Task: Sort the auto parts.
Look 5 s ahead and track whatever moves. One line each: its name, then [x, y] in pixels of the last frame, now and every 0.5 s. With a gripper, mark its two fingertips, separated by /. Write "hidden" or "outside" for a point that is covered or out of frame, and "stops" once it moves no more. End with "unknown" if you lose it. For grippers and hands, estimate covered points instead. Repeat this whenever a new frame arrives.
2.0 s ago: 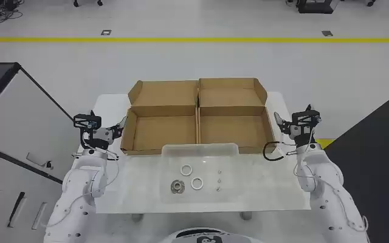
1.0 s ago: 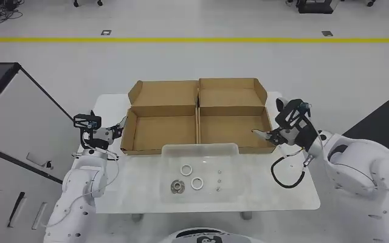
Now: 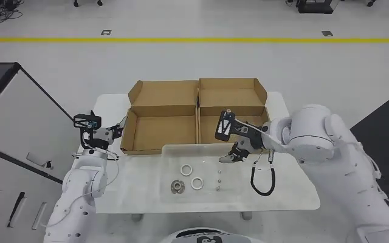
robot's right gripper: [219, 165]/[230, 125] [218, 181]/[220, 141] [224, 196]/[220, 156] [222, 194]/[217, 156] [220, 195]/[216, 158] [218, 193]/[216, 156] [218, 192]/[215, 154] [221, 197]/[217, 158] [218, 190]/[216, 173] [220, 194]/[218, 176] [220, 195]/[218, 177]

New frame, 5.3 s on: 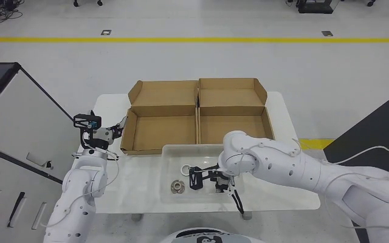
silver hex bolt: hidden [218, 188] [218, 188] [218, 189] [218, 187] [217, 183] [212, 181] [203, 179] [205, 179] [208, 169] [231, 166]
robot's right gripper: [219, 195]/[217, 178] [219, 194]/[218, 179] [220, 195]/[218, 180] [219, 193]/[218, 182] [218, 187]/[218, 187] [220, 179]/[219, 179] [217, 175]/[217, 175] [207, 174]/[207, 173] [209, 175]/[209, 175] [208, 169]/[208, 168] [233, 156]/[233, 156]

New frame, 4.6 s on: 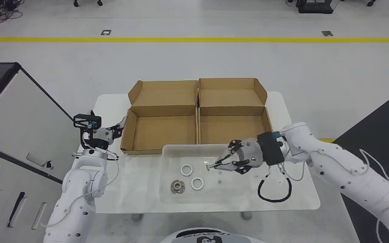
silver hex bolt: [209, 167] [236, 166] [294, 194] [291, 187] [283, 161] [275, 135] [267, 109] [280, 109] [293, 109] [295, 111] [287, 108]
robot's right gripper: [212, 162]/[212, 162] [239, 158]/[239, 158] [291, 180]/[290, 179] [287, 174]/[287, 173] [289, 132]/[288, 131] [329, 100]/[329, 99] [267, 106]/[266, 105] [291, 101]/[290, 100] [302, 102]/[302, 102] [291, 107]/[291, 106] [284, 104]/[284, 103]

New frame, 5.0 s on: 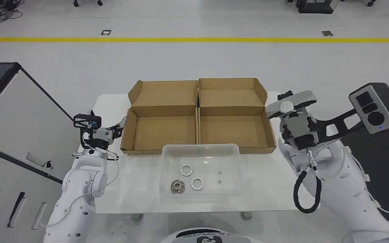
silver hex bolt: [287, 108] [267, 92] [259, 83] [250, 97] [245, 118] [246, 127] [246, 131] stops
robot's right gripper: [284, 104]/[284, 103] [269, 90]/[270, 90] [268, 76]/[268, 75] [250, 94]/[250, 93] [244, 118]/[244, 118] [247, 125]/[247, 125] [248, 129]/[248, 129] [247, 133]/[247, 133] [244, 140]/[250, 123] [244, 130]/[253, 101] [236, 136]/[240, 100]

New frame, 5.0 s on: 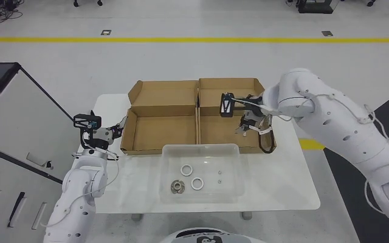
robot's right gripper: [236, 136]/[240, 100] [228, 172]/[223, 131] [226, 184]/[220, 145] [222, 189]/[216, 151] [222, 191]/[218, 158] [223, 194]/[219, 167] [223, 193]/[220, 174] [222, 192]/[219, 174] [221, 191]/[219, 173] [220, 189]/[218, 172] [220, 188]/[218, 173]

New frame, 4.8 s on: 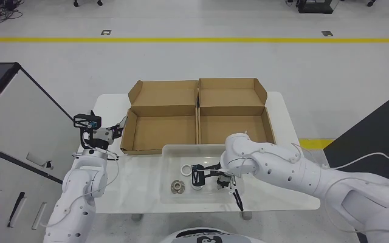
small silver screw: hidden hidden hidden hidden hidden [210, 154] [224, 144] [238, 134] [245, 118] [252, 109] [250, 116]
robot's right gripper: [220, 189]/[218, 172] [219, 187]/[218, 174] [219, 186]/[219, 175] [219, 181]/[219, 180] [216, 165]/[216, 165] [209, 152]/[209, 152] [223, 139]/[223, 138] [237, 128]/[236, 127] [252, 100]/[252, 98] [251, 98]/[250, 97] [300, 99]/[299, 98]

